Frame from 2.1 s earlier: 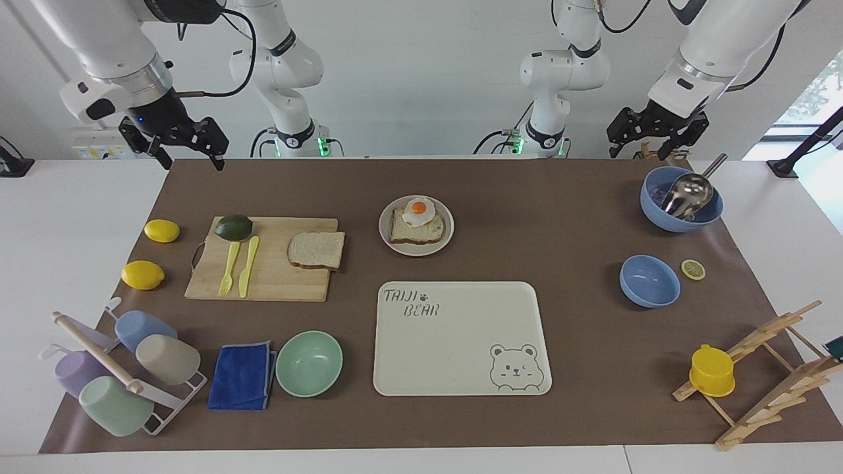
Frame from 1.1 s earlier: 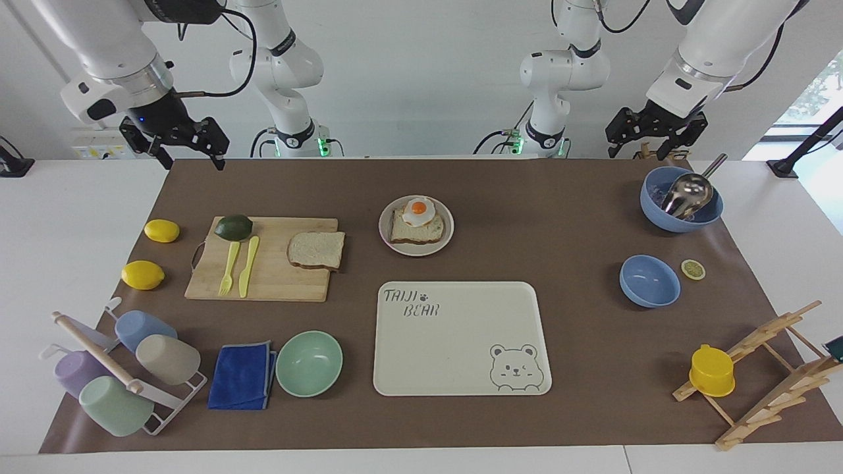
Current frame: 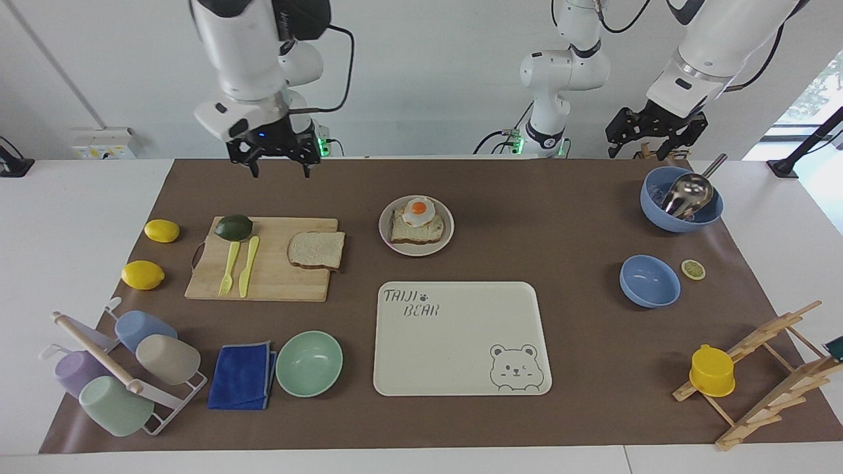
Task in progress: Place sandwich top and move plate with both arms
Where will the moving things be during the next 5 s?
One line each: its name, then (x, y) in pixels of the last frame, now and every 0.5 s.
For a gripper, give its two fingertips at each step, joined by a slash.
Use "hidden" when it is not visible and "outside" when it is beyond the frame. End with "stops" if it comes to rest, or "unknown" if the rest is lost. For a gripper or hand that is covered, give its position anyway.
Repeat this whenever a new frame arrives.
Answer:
bread slice: (316, 250) (316, 250) (316, 250) (316, 250) (316, 250) (315, 250) (331, 247) (376, 234) (412, 220) (414, 222) (419, 226)
robot's right gripper: (280, 182)/(325, 183) (331, 240)/(369, 246) (329, 249)/(361, 254) (327, 246)/(356, 250) (325, 245)/(351, 249) (326, 244)/(344, 247) (348, 239)/(352, 240) (403, 211)/(406, 211) (424, 206)/(427, 206) (425, 203)/(441, 202) (362, 176)/(403, 178)

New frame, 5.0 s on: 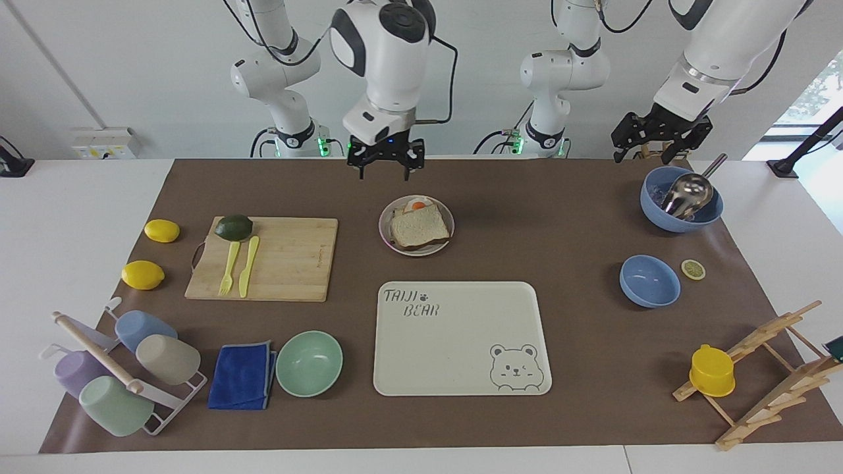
bread slice: (419, 226) (419, 226) (419, 226) (419, 226) (419, 226) (419, 226) (419, 226) (419, 226) (419, 227) (422, 229) (439, 238)
round plate: (416, 225) (416, 225) (416, 225) (416, 225) (416, 225) (416, 225) (416, 225) (416, 225) (417, 226) (419, 228) (434, 236)
bread slice with fried egg: (418, 222) (418, 222) (418, 222) (418, 222) (418, 222) (418, 222) (418, 222) (418, 222) (418, 223) (419, 225) (433, 231)
robot's left gripper: (620, 159)/(664, 159) (602, 171)/(644, 171) (529, 200)/(566, 199) (469, 211)/(502, 213) (450, 215)/(477, 217) (448, 217)/(469, 219) (447, 223)/(467, 224) (448, 224)/(463, 225) (444, 225)/(458, 226) (450, 226)/(451, 226) (471, 226)/(473, 226)
robot's right gripper: (362, 176)/(403, 178) (258, 155)/(304, 159) (193, 168)/(241, 169) (196, 176)/(243, 177) (191, 175)/(239, 176) (184, 174)/(232, 176) (184, 173)/(232, 175) (178, 171)/(226, 173) (177, 171)/(225, 173) stops

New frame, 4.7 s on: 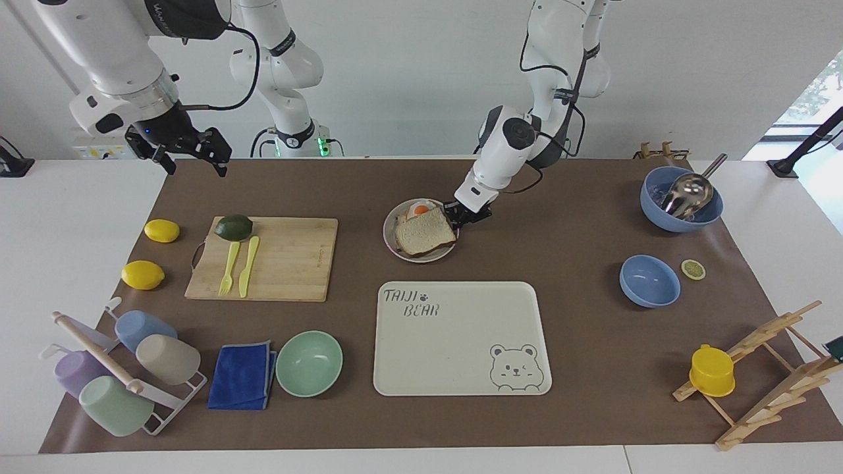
bread slice: (425, 232) (451, 243) (462, 278) (470, 320) (473, 336) stops
round plate: (421, 230) (444, 241) (454, 275) (462, 317) (465, 333) stops
bread slice with fried egg: (421, 226) (443, 235) (452, 268) (459, 309) (462, 325) stops
robot's left gripper: (455, 227)/(456, 227) (482, 228)/(483, 229) (495, 274)/(497, 274) (504, 314)/(506, 314) (502, 318)/(505, 318) (520, 313)/(544, 308) (595, 247)/(631, 242) (618, 176)/(657, 171) (606, 160)/(647, 159) stops

